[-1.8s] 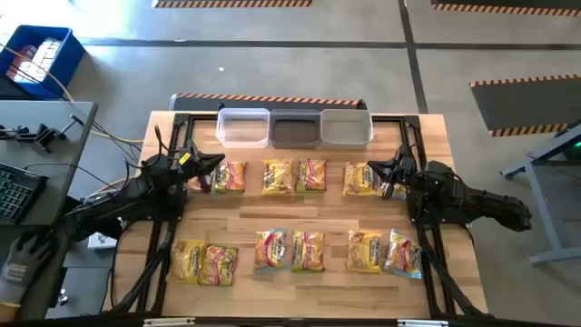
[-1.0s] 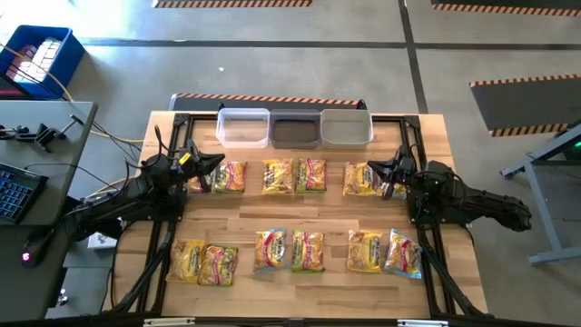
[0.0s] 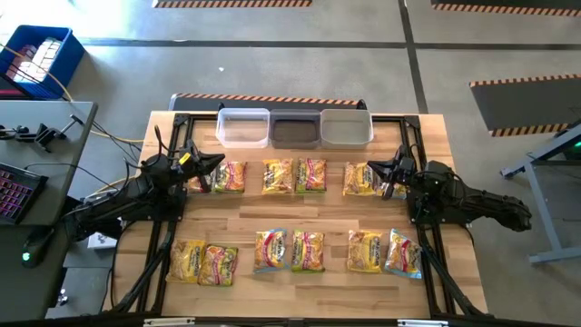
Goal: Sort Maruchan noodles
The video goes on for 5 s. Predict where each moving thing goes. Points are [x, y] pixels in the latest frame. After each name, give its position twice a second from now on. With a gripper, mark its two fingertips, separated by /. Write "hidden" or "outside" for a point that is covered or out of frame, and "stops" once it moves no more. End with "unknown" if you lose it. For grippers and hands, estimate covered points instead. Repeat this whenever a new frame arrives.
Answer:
robot's left gripper: [225, 156]/[225, 156] [220, 149]/[220, 149] [219, 151]/[219, 151] [227, 151]/[227, 151] [224, 144]/[224, 144] [226, 143]/[226, 143] [241, 151]/[243, 153] [222, 177]/[227, 182] [217, 185]/[222, 192] [218, 184]/[221, 189] [222, 170]/[222, 170]

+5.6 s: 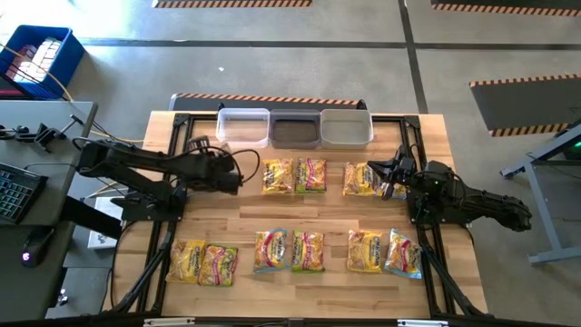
pink and green noodle packet: hidden hidden hidden [221, 182] [221, 181] [221, 180] [222, 179] [223, 179] [224, 164] [225, 144] [225, 128]
robot's left gripper: [211, 155]/[211, 155] [203, 165]/[203, 165] [207, 187]/[209, 190] [201, 184]/[209, 189] [202, 185]/[213, 185] [199, 177]/[212, 176] [204, 176]/[216, 177] [209, 174]/[217, 175] [217, 168]/[217, 168] [219, 142]/[219, 142] [222, 116]/[222, 116]

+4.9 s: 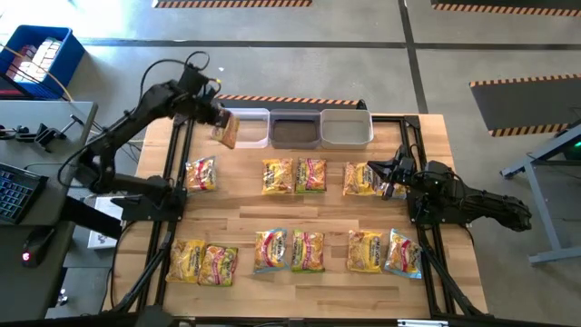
robot's left gripper: [221, 119]/[221, 119] [223, 115]/[223, 115] [217, 117]/[217, 117] [220, 119]/[224, 121] [235, 117]/[237, 119] [262, 137]/[262, 137] [258, 144]/[258, 144] [259, 152]/[259, 152] [259, 149]/[259, 149] [256, 140]/[256, 140] [256, 142]/[256, 142]
robot's right gripper: [368, 163]/[368, 163] [368, 163]/[368, 163] [368, 163]/[368, 163] [368, 163]/[368, 163] [368, 163]/[368, 163] [368, 163]/[368, 163] [368, 163]/[368, 163] [369, 161]/[369, 161] [388, 147]/[388, 147] [375, 144]/[375, 144] [361, 168]/[371, 167]

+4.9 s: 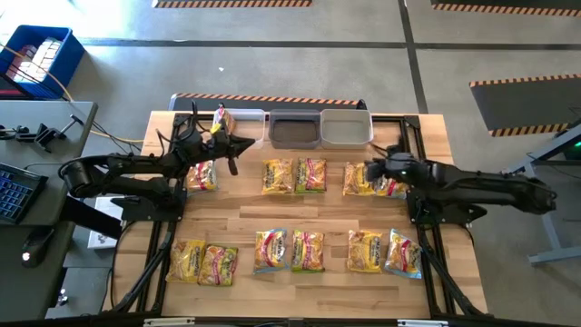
yellow noodle packet: [360, 179] [355, 178] [351, 177] [350, 177] [349, 179] [353, 141] [362, 126] stops
robot's right gripper: [363, 163]/[372, 162] [359, 176]/[371, 176] [352, 176]/[363, 176] [350, 176]/[355, 175] [350, 174]/[350, 174] [360, 134]/[360, 134] [362, 116]/[362, 116] [365, 117]/[365, 117] [363, 119]/[363, 119] [362, 121]/[362, 121] [360, 123]/[360, 123]

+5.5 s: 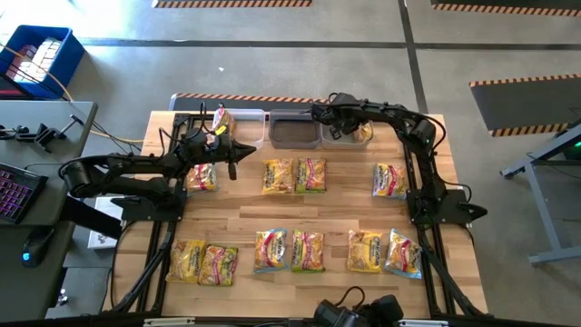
robot's right gripper: [357, 125]/[364, 121] [341, 123]/[346, 119] [347, 131]/[347, 131] [346, 130]/[346, 130] [340, 119]/[340, 119] [347, 139]/[347, 139] [357, 156]/[357, 156] [359, 152]/[359, 152] [361, 148]/[361, 148] [360, 147]/[360, 147] [349, 168]/[349, 168]

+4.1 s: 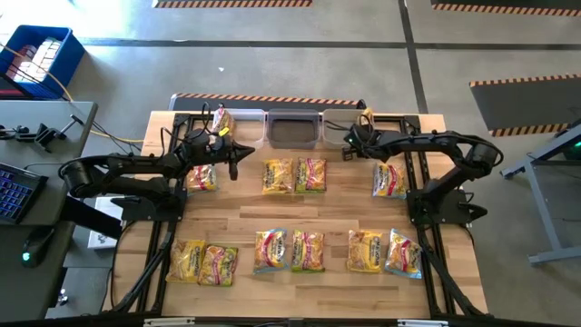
yellow noodle packet: [186, 261] [186, 261] [186, 261] [186, 261] [186, 261] [186, 261] [186, 261] [186, 261] [185, 262] [186, 261] [204, 242]
robot's left gripper: [255, 150]/[255, 150] [255, 148]/[255, 148] [255, 150]/[255, 150] [259, 157]/[259, 157] [263, 165]/[264, 167] [221, 210]/[223, 213] [203, 226]/[206, 233] [200, 239]/[201, 248] [193, 250]/[192, 258] [194, 250]/[194, 250] [207, 229]/[207, 229]
robot's right gripper: [361, 147]/[361, 147] [359, 146]/[359, 146] [344, 167]/[344, 167] [327, 150]/[327, 150] [323, 158]/[323, 158] stops

